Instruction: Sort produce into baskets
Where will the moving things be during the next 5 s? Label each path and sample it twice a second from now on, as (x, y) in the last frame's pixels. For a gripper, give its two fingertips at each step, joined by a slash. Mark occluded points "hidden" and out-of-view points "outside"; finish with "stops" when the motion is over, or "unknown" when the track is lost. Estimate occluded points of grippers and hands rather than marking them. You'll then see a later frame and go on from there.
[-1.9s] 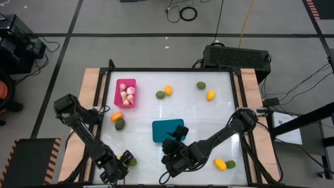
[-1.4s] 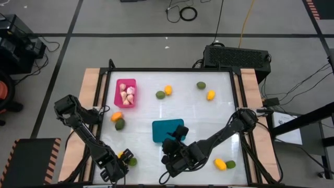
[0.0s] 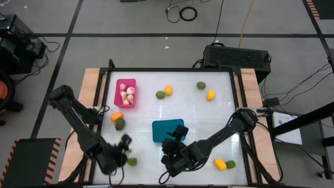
robot's left gripper: (132, 151)/(129, 155) (129, 94)/(130, 100) (124, 84)/(126, 89) (121, 87)/(124, 92) (123, 87)/(127, 94) (139, 92)/(141, 99) (143, 103)/(143, 110) (136, 102)/(137, 109) stops
robot's right gripper: (162, 140)/(166, 132) (158, 137)/(162, 129) (158, 135)/(161, 128) (159, 126)/(160, 119) (161, 124)/(162, 117) (175, 124)/(176, 116) (154, 94)/(157, 88) (155, 94)/(158, 88) (157, 97)/(160, 92) (160, 99)/(163, 94) (162, 99)/(164, 95)

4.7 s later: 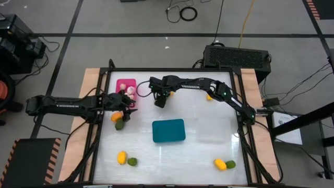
green lime: hidden (176, 106) hidden hidden hidden (214, 129) hidden (213, 128) stops
robot's right gripper: (161, 99)/(163, 94) (166, 104)/(167, 100) (172, 120)/(173, 115) (193, 121)/(195, 116) (207, 125)/(211, 122) (209, 133)/(216, 127) (206, 141)/(214, 135) (217, 166)/(221, 156) (227, 170)/(225, 159) (233, 170)/(231, 159) (233, 168)/(232, 157)

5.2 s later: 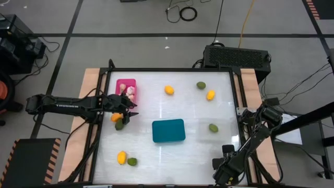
robot's right gripper: (231, 170)/(230, 159) (232, 167)/(232, 160) (222, 150)/(224, 143) (211, 131)/(214, 125) (206, 124)/(212, 117) (194, 92)/(201, 87) (195, 82)/(201, 78) (198, 87)/(204, 81) (198, 90)/(202, 85) (196, 89)/(199, 85) (191, 112)/(195, 108)

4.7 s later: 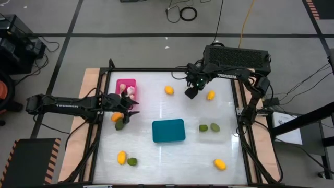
green lime: hidden hidden (214, 129) (219, 134) stops
robot's left gripper: (139, 104)/(140, 112) (140, 103)/(141, 111) (140, 103)/(141, 111) (140, 106)/(141, 114) (136, 134)/(132, 141) (132, 159)/(128, 168) (137, 163)/(133, 173) (137, 158)/(133, 166) (137, 157)/(132, 168) (135, 157)/(130, 167) (135, 159)/(130, 169)
robot's right gripper: (191, 95)/(195, 92) (198, 122)/(202, 117) (216, 134)/(219, 128) (217, 137)/(221, 128) (190, 133)/(194, 124) (173, 146)/(175, 136) (169, 150)/(171, 140) stops

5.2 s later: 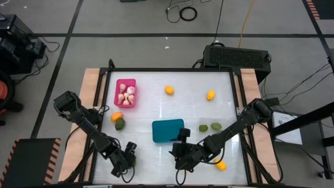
small green lime: (132, 162) (154, 154) (187, 133) (203, 131) (210, 131) (210, 132) stops
robot's left gripper: (135, 160)/(131, 168) (159, 150)/(156, 157) (190, 130)/(189, 137) (212, 127)/(211, 134) (207, 122)/(205, 133) (159, 121)/(156, 133) (122, 117)/(124, 127) (113, 120)/(120, 127) (115, 122)/(122, 128) (118, 122)/(125, 127) (123, 122)/(128, 127)
robot's right gripper: (169, 151)/(170, 140) (176, 146)/(179, 136) (192, 139)/(198, 130) (196, 145)/(201, 135) (197, 146)/(201, 135) (196, 145)/(201, 135) (195, 144)/(200, 134) (192, 139)/(197, 130) stops

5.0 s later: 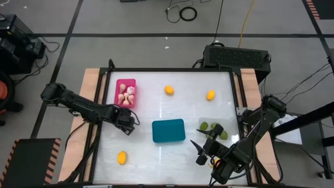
dark green avocado-shaped fruit: hidden (171, 128) (192, 129) (207, 129) (206, 132) stops
robot's left gripper: (123, 122)/(128, 127) (162, 126)/(164, 131) (195, 126)/(195, 133) (210, 126)/(210, 134) (211, 125)/(211, 136) (188, 121)/(188, 132) (155, 119)/(154, 131) (147, 127)/(147, 140) (151, 125)/(150, 138) stops
robot's right gripper: (191, 139)/(197, 130) (191, 138)/(196, 129) (189, 136)/(195, 126) (191, 138)/(196, 129) (192, 140)/(197, 130) (192, 141)/(197, 131) (193, 148)/(198, 138) (209, 166)/(212, 157) (217, 164)/(223, 157) (218, 167)/(223, 161) (218, 167)/(224, 161)

